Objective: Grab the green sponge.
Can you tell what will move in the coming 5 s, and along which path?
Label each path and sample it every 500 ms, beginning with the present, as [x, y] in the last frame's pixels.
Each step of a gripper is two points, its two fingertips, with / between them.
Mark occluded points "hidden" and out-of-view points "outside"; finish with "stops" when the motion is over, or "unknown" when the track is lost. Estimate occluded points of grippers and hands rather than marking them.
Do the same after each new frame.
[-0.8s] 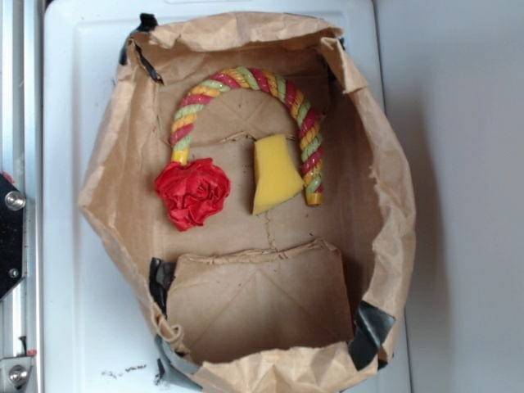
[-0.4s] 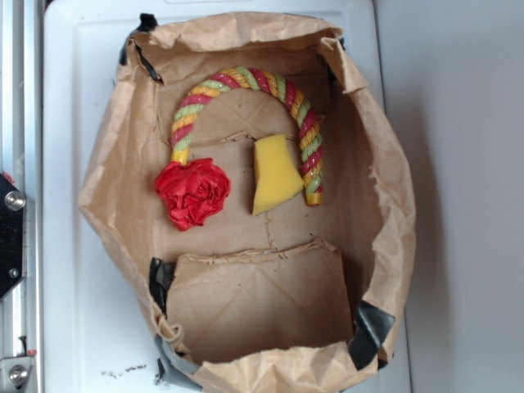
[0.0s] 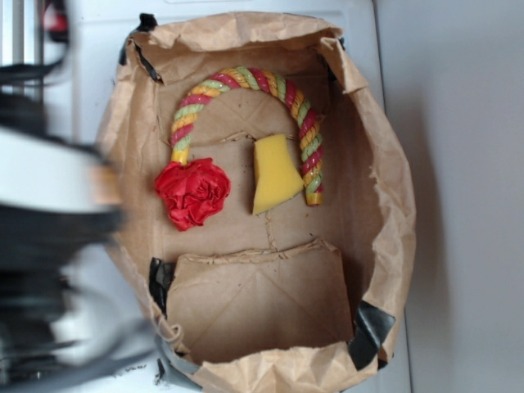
yellow and green sponge: [276, 174] hidden hidden hidden hidden hidden hidden hidden hidden hidden [260, 170]
black robot gripper: [57, 209]/[57, 111] [167, 211]/[167, 115] [277, 213]/[277, 119] [281, 210]/[281, 125] [286, 207]/[286, 130] [289, 204]/[289, 135] [285, 202]/[287, 137] [281, 199]/[284, 139] [280, 199]/[283, 139] [280, 199]/[283, 139] [271, 192]/[266, 134]

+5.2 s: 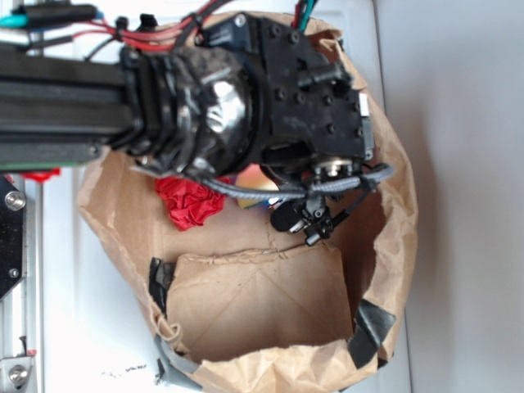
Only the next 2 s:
black robot gripper: [267, 188]/[258, 131] [269, 183]/[262, 142] [271, 179]/[266, 151] [257, 170]/[253, 141] [233, 156]/[231, 123]

